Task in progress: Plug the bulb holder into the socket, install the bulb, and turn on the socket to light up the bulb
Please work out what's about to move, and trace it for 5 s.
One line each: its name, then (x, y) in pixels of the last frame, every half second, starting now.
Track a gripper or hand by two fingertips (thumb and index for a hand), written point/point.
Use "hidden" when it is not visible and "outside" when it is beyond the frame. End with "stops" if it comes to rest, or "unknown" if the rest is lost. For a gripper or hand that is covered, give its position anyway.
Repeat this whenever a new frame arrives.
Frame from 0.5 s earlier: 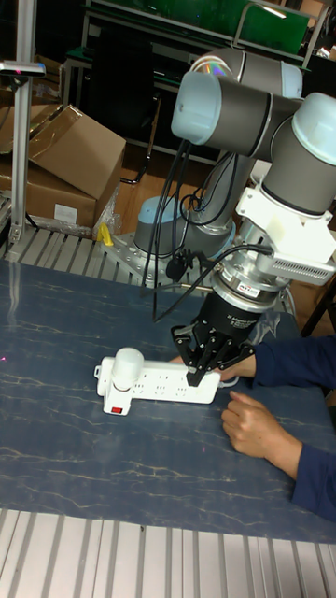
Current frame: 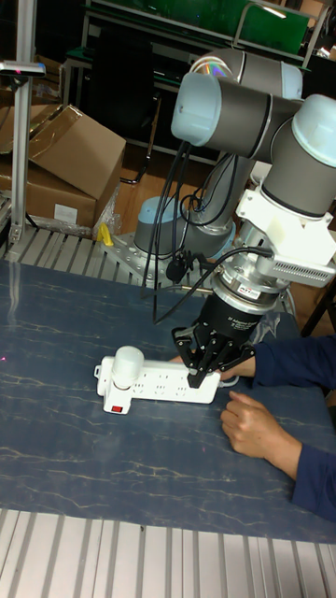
white bulb holder with red switch: (119, 395) (119, 394) (119, 394) (119, 393) (119, 392) (118, 389) (118, 387) (118, 387) (118, 387) (119, 388) (119, 390)
white light bulb: (128, 366) (128, 365) (128, 365) (127, 364) (127, 362) (126, 358) (125, 354) (125, 354) (125, 355) (125, 355) (126, 357)
black robot gripper: (191, 386)/(196, 388) (197, 391)/(201, 393) (202, 397)/(207, 398) (209, 404)/(214, 406) (213, 410)/(218, 411) (207, 405)/(211, 406) (201, 400)/(205, 400) (199, 398)/(203, 399) stops
human hand on the right: (230, 393)/(232, 410) (231, 393)/(233, 410) (232, 392)/(234, 409) (240, 390)/(239, 408) (247, 388)/(243, 407) (250, 388)/(244, 406) (253, 387)/(245, 406) stops

